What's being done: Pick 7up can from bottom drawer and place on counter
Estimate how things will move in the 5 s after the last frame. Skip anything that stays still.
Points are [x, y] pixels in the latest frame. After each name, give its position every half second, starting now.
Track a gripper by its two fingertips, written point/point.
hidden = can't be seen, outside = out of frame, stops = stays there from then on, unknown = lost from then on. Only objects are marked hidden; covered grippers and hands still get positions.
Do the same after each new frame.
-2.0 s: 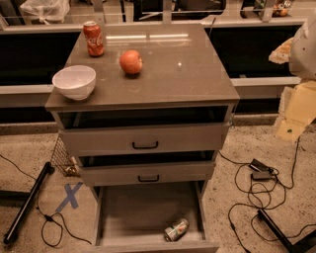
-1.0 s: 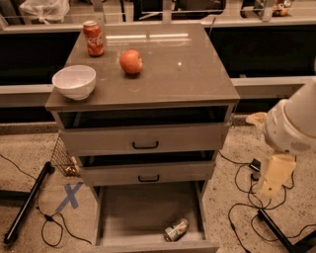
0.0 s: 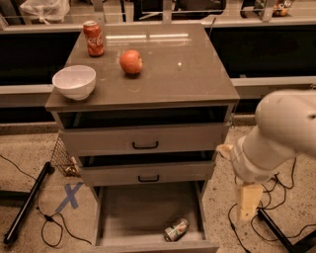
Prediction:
robot gripper with tan fingers: [217, 149]/[243, 219] [210, 152]/[240, 221] [200, 157]/[234, 218] [189, 166]/[226, 220] [182, 171]/[220, 220] [173, 177]/[212, 218] [164, 184]/[203, 216] [163, 186]/[201, 216] [161, 188]/[198, 215] [159, 201]/[195, 224] [160, 209]/[194, 231]

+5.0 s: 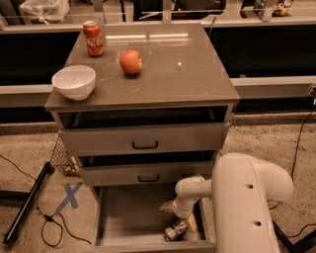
green and silver 7up can: [176, 230] [176, 230] [176, 230] [175, 230] [172, 229] [174, 223] [180, 211] [193, 199] [197, 195] [200, 188] [208, 179]
robot gripper with tan fingers: [160, 209]/[194, 231] [159, 212]/[192, 235] [160, 214]/[191, 238] [163, 218]/[185, 236] [166, 219]/[180, 232] [168, 214]/[180, 227] [174, 202]/[186, 215] [187, 190]/[197, 202] [192, 186]/[201, 197] [193, 180]/[202, 189] [200, 170]/[207, 177]

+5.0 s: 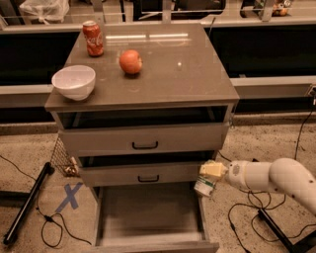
green and silver 7up can: [208, 179] [216, 165] [215, 148] [220, 140] [219, 121] [215, 98] [212, 75] [205, 59] [193, 47] [180, 38] [177, 41]
robot gripper with tan fingers: [200, 170]/[207, 177] [207, 156]/[213, 160] [205, 140]/[211, 142] [209, 133]/[215, 133] [208, 116]/[213, 115] [204, 96]/[209, 91] [199, 75]/[205, 68] [192, 60]/[200, 52] [181, 49]/[189, 40] [169, 40]/[177, 32] [166, 42]/[175, 35]

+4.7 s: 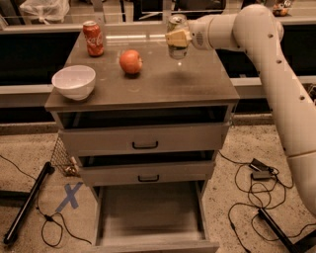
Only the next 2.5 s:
green and silver 7up can: [178, 37] [177, 44] [177, 46] [176, 52] [175, 54] [174, 55]
robot gripper with tan fingers: [166, 38]/[175, 30] [166, 44]/[175, 37] [166, 46]/[175, 40] [165, 51]/[174, 45] [159, 55]/[173, 44] [154, 58]/[172, 42]

